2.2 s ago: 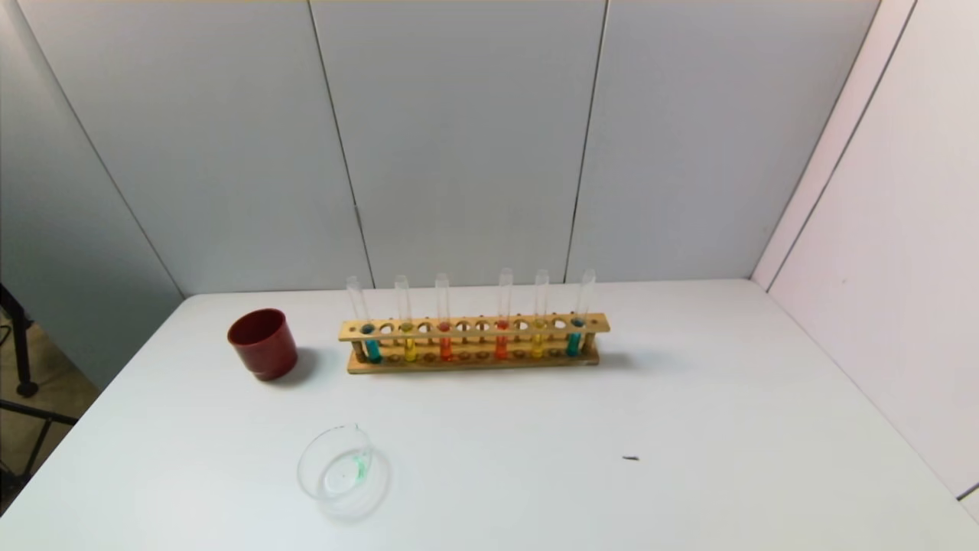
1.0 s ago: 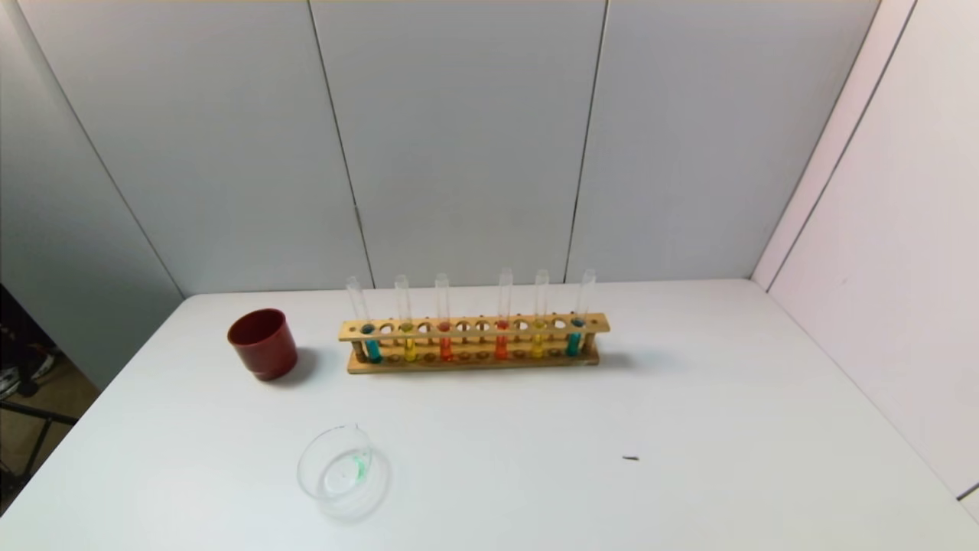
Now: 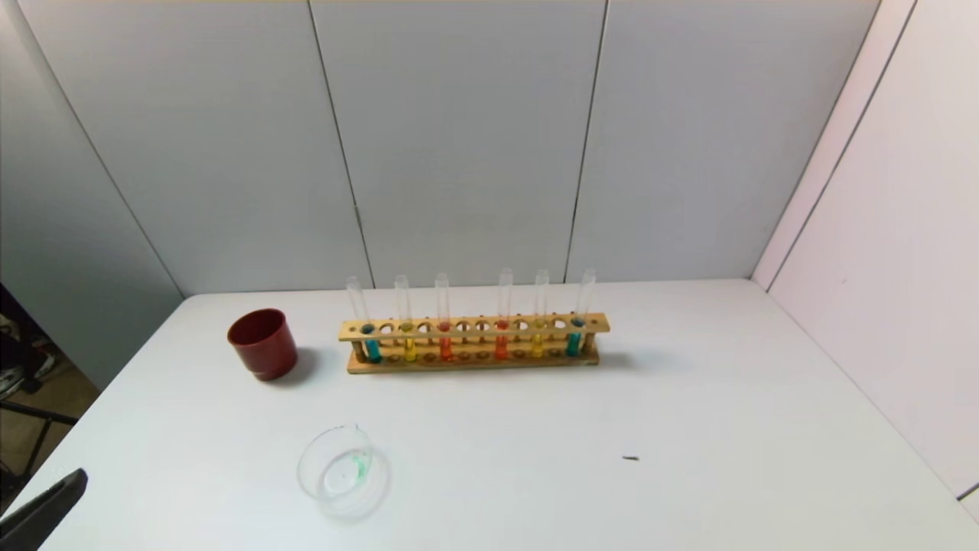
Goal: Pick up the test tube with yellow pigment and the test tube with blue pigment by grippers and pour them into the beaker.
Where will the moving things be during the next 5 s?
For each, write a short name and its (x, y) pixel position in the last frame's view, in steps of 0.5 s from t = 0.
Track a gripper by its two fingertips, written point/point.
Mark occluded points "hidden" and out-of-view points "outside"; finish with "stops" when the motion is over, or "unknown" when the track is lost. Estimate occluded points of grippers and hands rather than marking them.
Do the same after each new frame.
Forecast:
test tube with blue liquid: (364, 320) (364, 320) (364, 320) (364, 320) (364, 320) (364, 320) (364, 320) (363, 320) (362, 319) (359, 310) (354, 291)
robot's left gripper: outside/(87, 471) (115, 348)/(197, 380) (208, 334)/(281, 346) (276, 315)/(346, 322) (305, 313)/(371, 319) (319, 307)/(382, 312) (328, 298)/(384, 301) (352, 299)/(367, 300) (354, 299)/(363, 300) (351, 293)/(361, 294) (346, 272)/(355, 272)

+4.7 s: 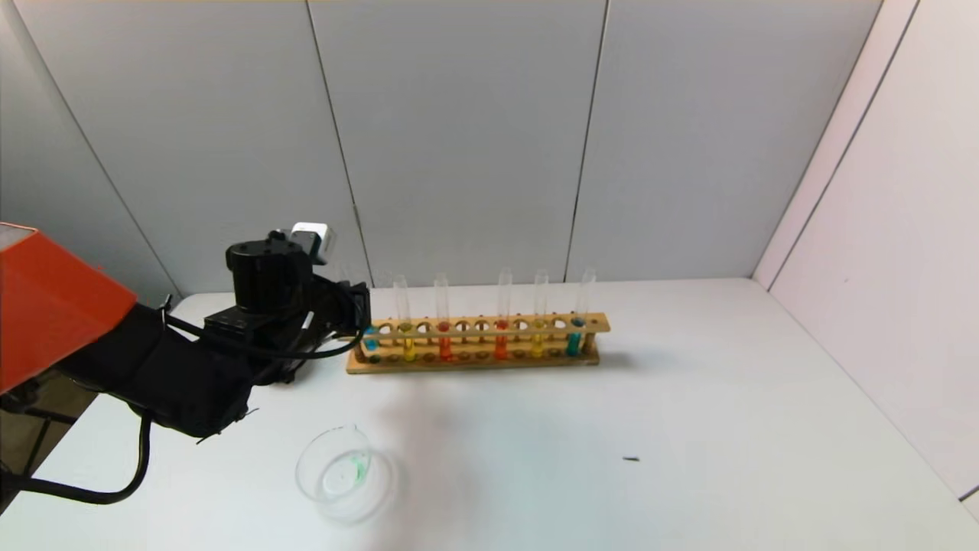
test tube with blue liquid: (358, 305) (352, 285) (349, 266) (336, 252) (263, 282) (213, 340) (164, 398) (130, 448) (162, 467) (194, 486) (208, 488)
robot's left gripper: (349, 287)/(358, 287) (345, 266)/(355, 267) (349, 243)/(359, 244) (334, 223)/(346, 224) (262, 250)/(276, 252) (206, 307)/(221, 311) (167, 390)/(179, 399) (172, 416)/(182, 427) (208, 433)/(215, 445) (238, 452)/(243, 464) (244, 462)/(248, 474)

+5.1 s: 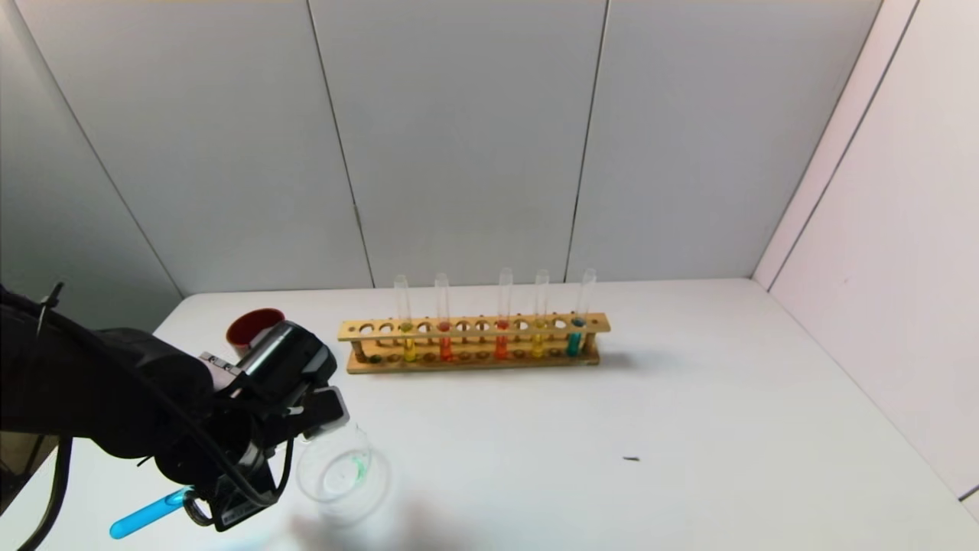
test tube with blue liquid: (210, 488) (225, 483) (228, 480) (230, 478) (231, 475) (230, 465) (232, 459) (243, 458) (252, 460) (249, 459) (232, 443)
robot's left gripper: (247, 459)/(251, 472) (259, 458)/(262, 471) (268, 459)/(270, 473) (272, 459)/(272, 473) (266, 456)/(266, 470) (265, 454)/(265, 468) (269, 449)/(268, 463) (278, 447)/(278, 460) (283, 453)/(282, 467) (280, 455)/(279, 469) (280, 435)/(282, 448)

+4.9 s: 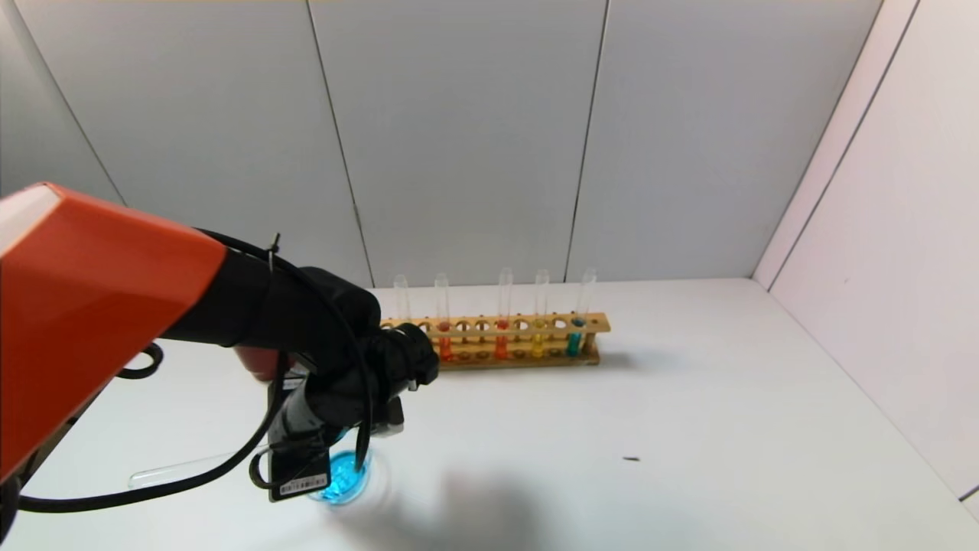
test tube with blue liquid: (245, 456) (196, 405) (185, 349) (184, 292) (194, 259) (211, 241) (232, 256) (252, 274) (262, 302) (266, 311) (268, 316)
robot's left gripper: (281, 446)/(282, 460) (248, 378)/(255, 391) (193, 306)/(207, 314) (193, 253)/(208, 258) (201, 210)/(215, 212) (212, 216)/(225, 217) (235, 233)/(246, 233) (256, 260)/(266, 260) (261, 284)/(271, 284) (247, 284)/(280, 285) (223, 274)/(295, 276)

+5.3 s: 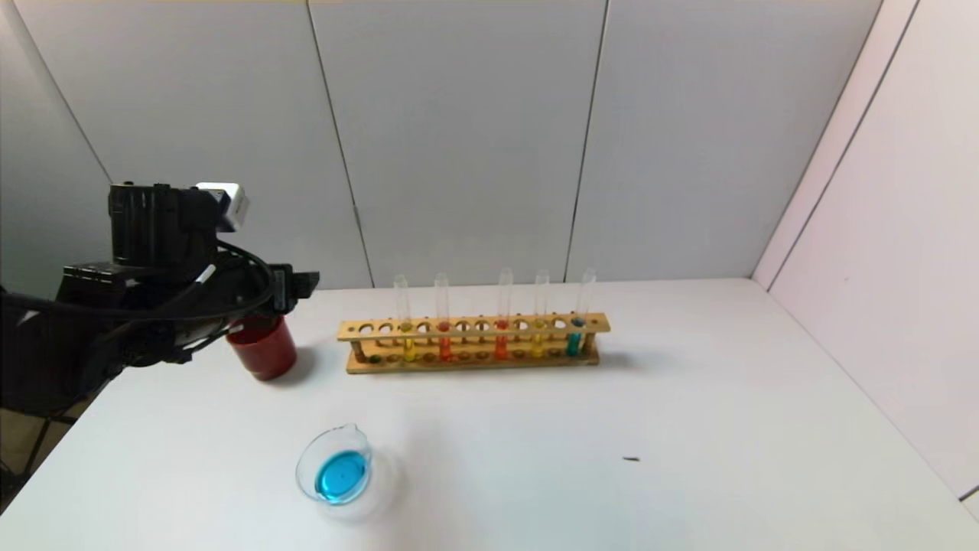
robot's left gripper: (236, 279)/(313, 278) (268, 299)/(353, 299) (295, 305)/(377, 305) (325, 319)/(400, 320) (338, 312)/(410, 314) (354, 301)/(422, 302) (361, 296)/(426, 296) (367, 291)/(431, 291) (385, 290)/(423, 291) (399, 293)/(410, 293) (399, 291)/(410, 291)

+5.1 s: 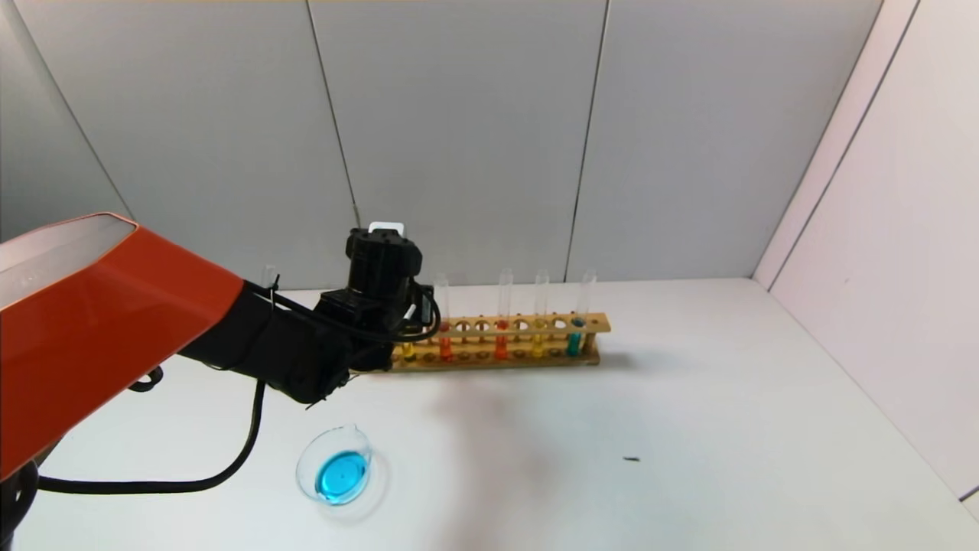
test tube with yellow liquid: (405, 315) (403, 299) (398, 277) (383, 259) (330, 273) (231, 334) (159, 402) (149, 440) (162, 453) (175, 460) (187, 465)
robot's left gripper: (398, 290)/(409, 290) (396, 277)/(407, 278) (391, 259)/(403, 259) (386, 233)/(398, 233) (334, 245)/(349, 247) (229, 309)/(247, 313) (174, 361)/(192, 368) (167, 394)/(182, 404) (184, 410)/(196, 422) (195, 428)/(204, 441) (212, 446)/(217, 461)

